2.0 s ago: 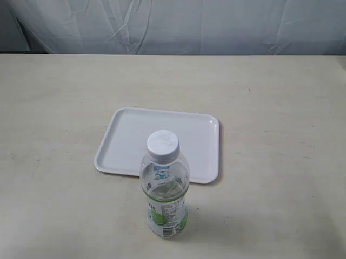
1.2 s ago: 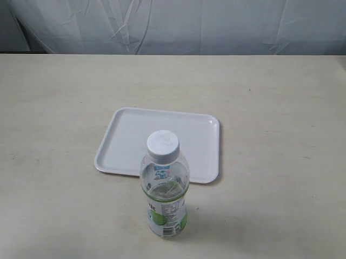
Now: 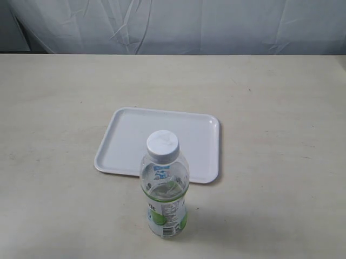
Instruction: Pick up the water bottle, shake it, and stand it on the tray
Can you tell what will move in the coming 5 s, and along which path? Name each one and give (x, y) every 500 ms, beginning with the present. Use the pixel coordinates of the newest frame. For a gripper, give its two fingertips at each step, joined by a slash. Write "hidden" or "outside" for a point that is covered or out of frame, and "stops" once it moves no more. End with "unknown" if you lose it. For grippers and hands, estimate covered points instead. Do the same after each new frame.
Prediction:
clear water bottle with white cap: (165, 185) (165, 185) (165, 185) (165, 185) (165, 185) (165, 185) (165, 185) (165, 185) (164, 181) (160, 182) (157, 182)
robot's right gripper: outside outside (311, 45)/(311, 45) outside (303, 120)/(303, 120) (240, 181)/(240, 181) (201, 222)/(236, 194) (174, 204)/(208, 168) (169, 212)/(200, 173) (158, 214)/(189, 175) (146, 215)/(179, 174)

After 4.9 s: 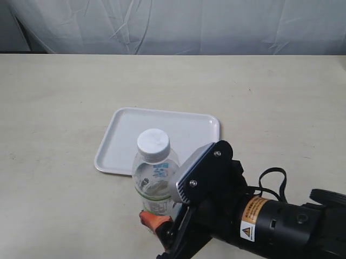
clear water bottle with white cap: (157, 182) (158, 182) (158, 181) (158, 181) (157, 182) (157, 182) (158, 181) (144, 188) (182, 108) (187, 73) (177, 49)
robot's right gripper: (148, 222)/(179, 179) (151, 208)/(186, 173) (150, 208)/(187, 175) (150, 208)/(188, 177) (144, 217)/(191, 176) (138, 212)/(184, 174) (132, 207)/(175, 173) (127, 220)/(153, 192) (120, 110)/(151, 83) (163, 72)/(194, 57) (157, 77)/(187, 61)

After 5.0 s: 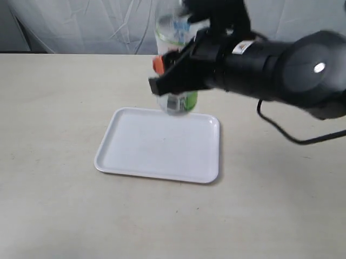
clear water bottle with white cap: (177, 49) (177, 50) (173, 44) (172, 75) (175, 68) (183, 63) (197, 59) (195, 56) (188, 53) (187, 64) (184, 53)
robot's right gripper: (157, 77)/(187, 61) (156, 77)/(186, 62) (152, 71)/(183, 55) (162, 102)/(188, 83) (171, 87)/(200, 76) (172, 111)/(199, 96) (179, 88)/(207, 72) (186, 69)/(216, 64) (168, 70)/(198, 61) (170, 95)/(198, 81) (164, 67)/(193, 52)

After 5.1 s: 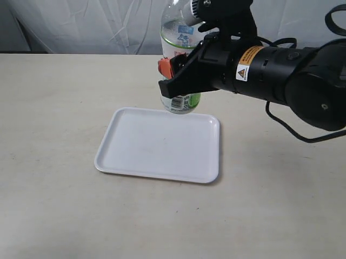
clear water bottle with white cap: (183, 50) (180, 53) (168, 66) (163, 94) (163, 97) (163, 100) (165, 100) (164, 96) stops
robot's right gripper: (164, 68)/(193, 53) (164, 73)/(192, 57) (151, 86)/(177, 73) (147, 112)/(169, 98) (149, 116)/(170, 101) (149, 117)/(170, 102) (150, 118)/(172, 103) (154, 120)/(178, 105) (171, 137)/(193, 123) (220, 154)/(220, 154) (258, 189)/(258, 189)

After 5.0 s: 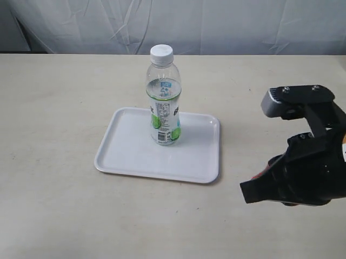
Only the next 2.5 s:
robot's right gripper: (258, 189)/(258, 189) (329, 107)/(329, 107) outside outside stops

